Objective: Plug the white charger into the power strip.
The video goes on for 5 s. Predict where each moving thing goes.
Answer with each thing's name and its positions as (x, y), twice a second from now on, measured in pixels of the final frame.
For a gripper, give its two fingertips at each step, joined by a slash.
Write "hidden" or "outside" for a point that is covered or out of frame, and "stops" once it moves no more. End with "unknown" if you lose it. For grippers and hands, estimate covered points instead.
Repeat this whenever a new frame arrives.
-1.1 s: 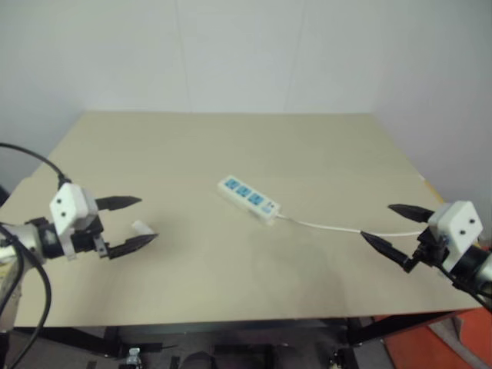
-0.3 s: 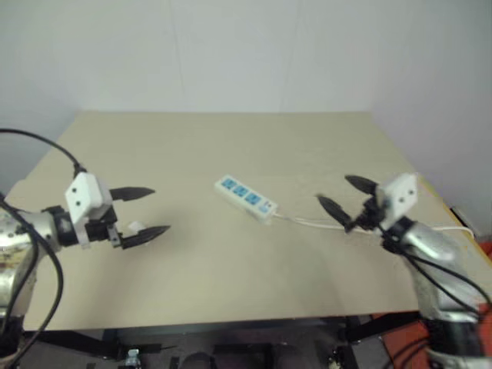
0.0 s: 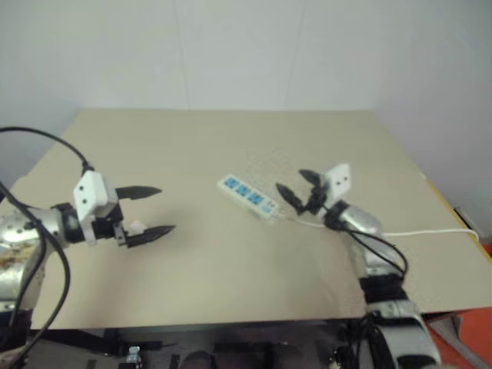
white power strip with blue sockets: (248, 198) (248, 198) (240, 198) (233, 212) (227, 239) (224, 256) (224, 256) (228, 255) stops
left gripper: (162, 190)/(176, 226) (164, 194)/(177, 230) (161, 194)/(174, 230) (161, 190)/(171, 227) (164, 181)/(165, 220) (161, 179)/(149, 217) (153, 213)/(117, 236) (157, 225)/(120, 243) (159, 227)/(125, 245) (159, 231)/(136, 244) (157, 229)/(148, 237)
right gripper: (298, 171)/(276, 183) (272, 192)/(253, 204) (260, 197)/(242, 211) (252, 208)/(238, 227) (249, 228)/(239, 255) (244, 240)/(238, 271) (244, 239)/(238, 269) (248, 238)/(242, 268) (251, 239)/(245, 269) stops

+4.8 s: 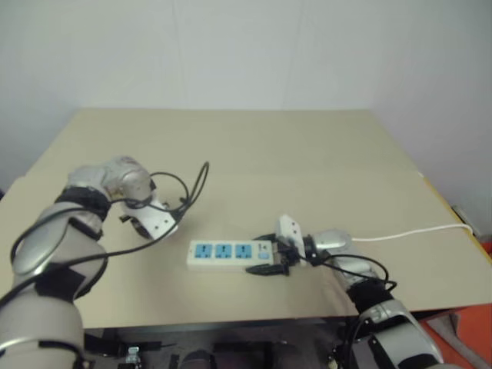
white charger: hidden hidden (237, 200) (239, 217) (241, 233) (241, 245) (240, 250) (239, 252) (239, 253) (239, 253) (245, 252)
left gripper: (155, 231)/(146, 238) (161, 227)/(153, 234) (224, 198)/(221, 211) (250, 203)/(250, 216) (253, 219)/(253, 232) (252, 233)/(253, 246) (250, 239)/(250, 251) (249, 242)/(250, 255) (241, 243)/(244, 268) (224, 225)/(222, 258) (200, 213)/(197, 248)
right gripper: (251, 239)/(245, 270) (251, 239)/(245, 270) (250, 240)/(244, 271) (249, 241)/(242, 271) (249, 241)/(242, 272) (248, 241)/(241, 272) (248, 242)/(241, 273) (248, 243)/(241, 274) (247, 243)/(241, 274) (246, 242)/(239, 274) (261, 241)/(258, 271)

